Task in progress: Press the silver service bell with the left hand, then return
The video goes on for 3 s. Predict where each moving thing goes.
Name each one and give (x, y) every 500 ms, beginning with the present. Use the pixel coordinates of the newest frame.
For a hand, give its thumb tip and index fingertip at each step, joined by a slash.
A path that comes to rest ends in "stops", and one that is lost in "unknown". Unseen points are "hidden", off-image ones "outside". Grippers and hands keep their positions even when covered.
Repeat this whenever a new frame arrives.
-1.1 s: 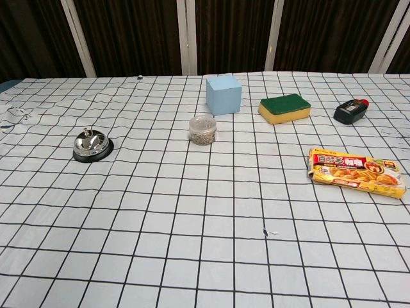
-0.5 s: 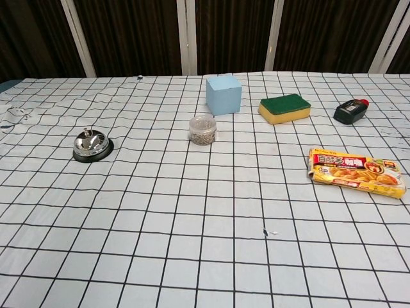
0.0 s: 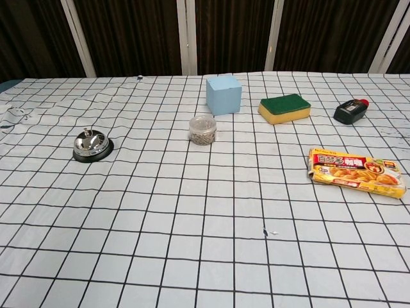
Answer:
left robot hand: outside (12, 115)/(47, 83) (75, 133)/(102, 104) (92, 151)/(117, 126) (93, 149)/(118, 123) outside outside

